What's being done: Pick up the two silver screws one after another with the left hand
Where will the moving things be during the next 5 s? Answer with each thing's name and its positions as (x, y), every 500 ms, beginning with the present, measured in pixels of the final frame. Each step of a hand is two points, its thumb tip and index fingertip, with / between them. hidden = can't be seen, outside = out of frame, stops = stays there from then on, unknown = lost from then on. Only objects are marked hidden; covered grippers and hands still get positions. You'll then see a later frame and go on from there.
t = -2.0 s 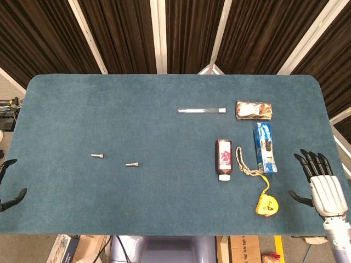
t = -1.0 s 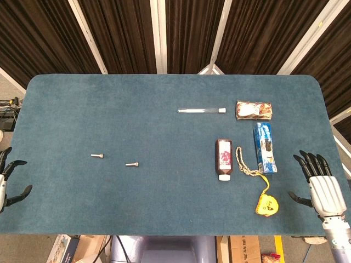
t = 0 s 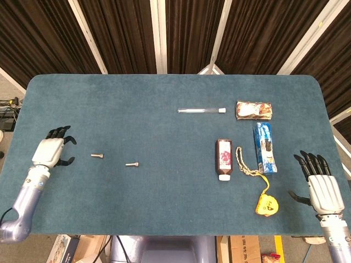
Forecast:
silver screw: (97, 156) (97, 156) (97, 156) (97, 156) (97, 156) (98, 156) (97, 155) (94, 152) (91, 150) stops
left robot hand: (73, 157)/(76, 144) (88, 157)/(90, 146) (94, 158)/(96, 148) (95, 158)/(97, 151) (93, 157)/(94, 153) (94, 157)/(95, 154) (92, 156)/(94, 153) (91, 153)/(92, 150) (89, 152)/(90, 148) stops

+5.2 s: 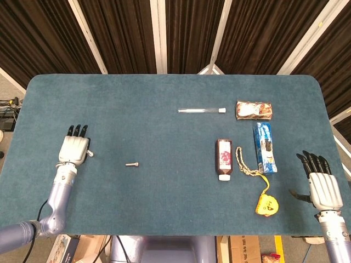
left robot hand: (86, 153)/(88, 149) (88, 154)/(91, 144) (94, 152)/(97, 142) (114, 165)/(116, 154) (121, 168)/(122, 159) (126, 169)/(127, 161) (128, 167)/(129, 161) (128, 166)/(129, 162) (129, 166)/(130, 163) (128, 165)/(129, 162) (123, 161)/(124, 158)

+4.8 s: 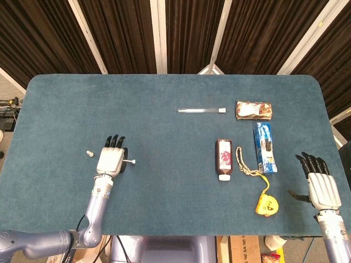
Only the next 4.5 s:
silver screw: (129, 161) (123, 157) hidden hidden hidden hidden hidden hidden hidden (117, 147)
left robot hand: (125, 162)/(126, 159) (119, 159)/(120, 155) (109, 153)/(110, 149) (108, 150)/(109, 146) (113, 149)/(115, 145) (116, 148)/(117, 144) (116, 148)/(118, 144) (119, 150)/(125, 138) (115, 149)/(126, 125) (75, 148)/(72, 121)
right robot hand: (288, 190)/(296, 155) (287, 191)/(295, 156) (287, 191)/(294, 156) (286, 192)/(292, 157) (286, 191)/(293, 156) (286, 191)/(293, 156) (285, 192)/(292, 157) (285, 192)/(291, 157) (284, 193)/(290, 157) (283, 193)/(288, 158)

